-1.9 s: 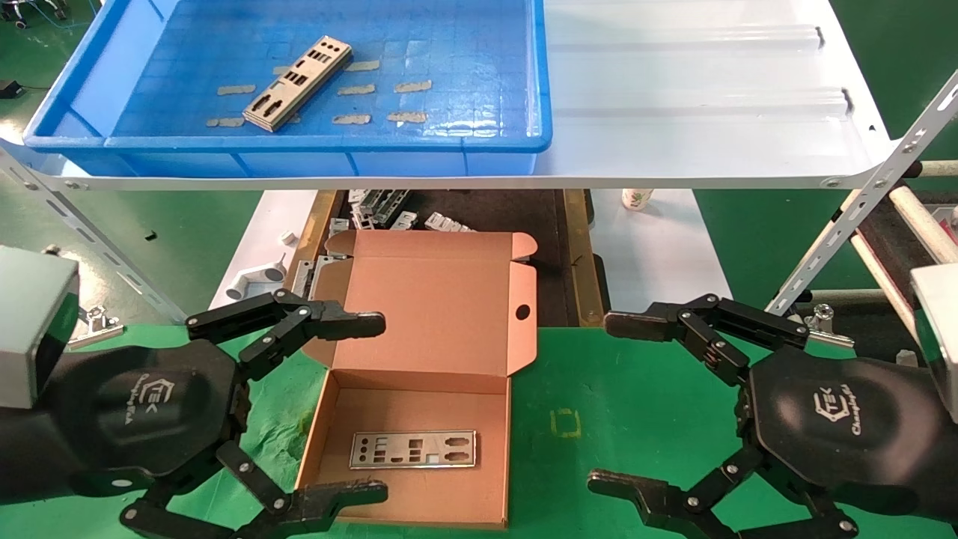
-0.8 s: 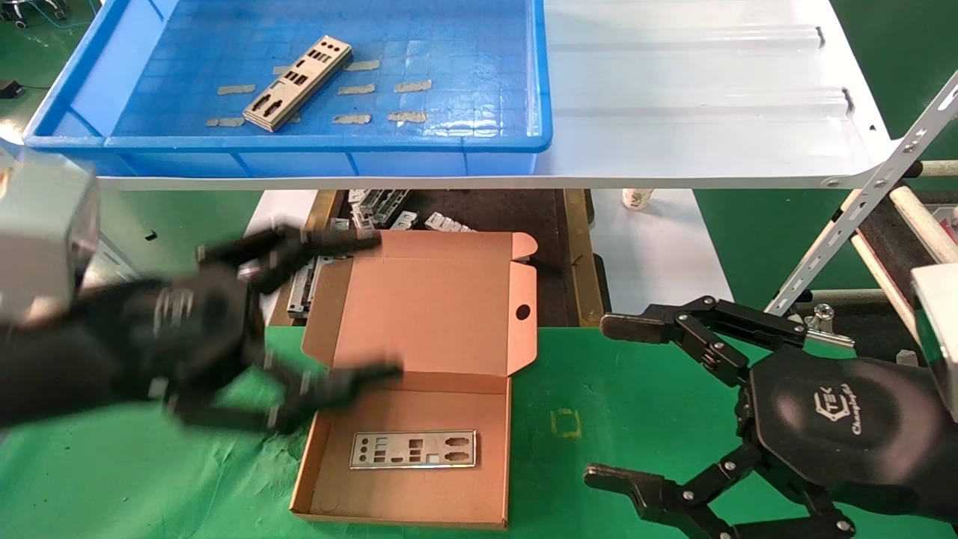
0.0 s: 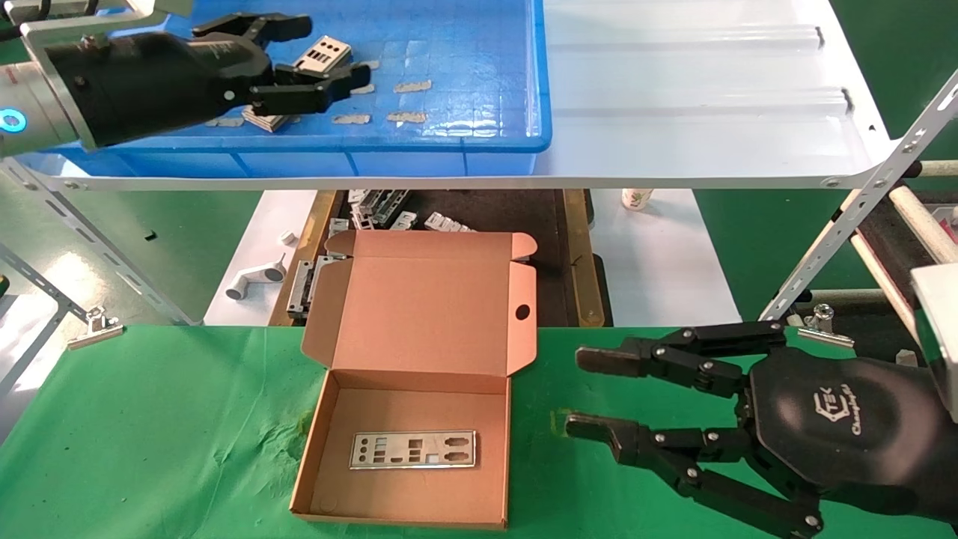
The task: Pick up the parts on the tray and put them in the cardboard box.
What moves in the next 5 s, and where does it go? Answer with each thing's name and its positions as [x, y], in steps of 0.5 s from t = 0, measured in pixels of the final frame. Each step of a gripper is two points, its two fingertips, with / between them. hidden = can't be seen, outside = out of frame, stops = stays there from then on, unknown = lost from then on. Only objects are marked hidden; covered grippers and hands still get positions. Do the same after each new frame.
metal I/O shield plate: [298, 81] [298, 81] [298, 81] [298, 81] [298, 77] [299, 71] [299, 37] [364, 148] [394, 335] [415, 452] [421, 449]
left gripper: [310, 25]/[370, 75] [287, 32]/[351, 75] [282, 35]/[347, 71] [290, 41]/[349, 69] [297, 41]/[343, 63] [304, 39]/[337, 55] [318, 8]/[348, 20] [388, 116]/[397, 163] [422, 312]/[418, 362] [448, 436]/[442, 479] [458, 430]/[454, 472]
right gripper: [576, 358]/[566, 425] [573, 379]/[570, 402] stops

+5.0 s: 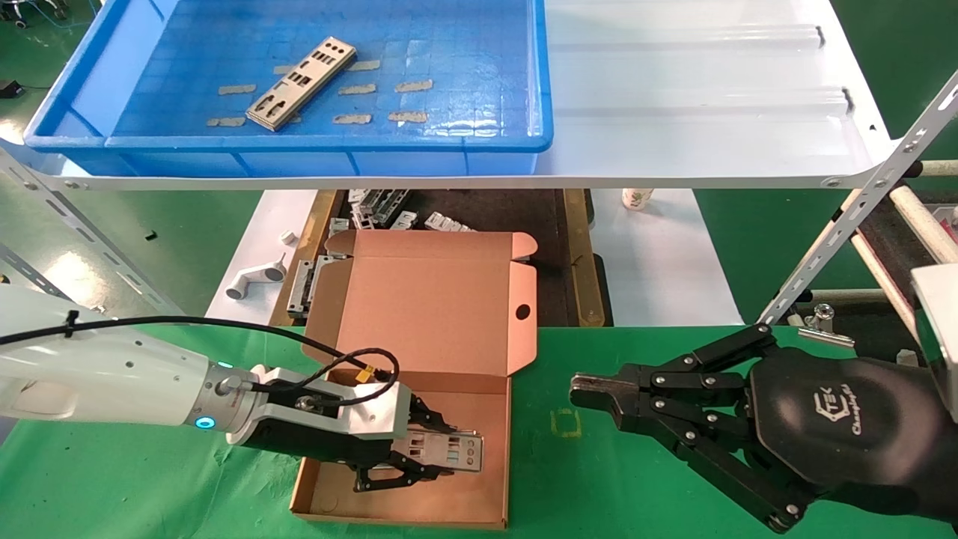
left gripper: [458, 430]/[454, 472] [449, 400]/[446, 466] [447, 401]/[439, 501] [448, 369]/[451, 482] [432, 345]/[440, 470] [407, 329]/[415, 475] [385, 324]/[387, 493] stops
right gripper: [572, 383]/[570, 397] [572, 383]/[570, 397] [572, 381]/[570, 399] [575, 366]/[568, 416] [587, 341]/[573, 450] [602, 326]/[585, 474] [606, 324]/[589, 480] stops

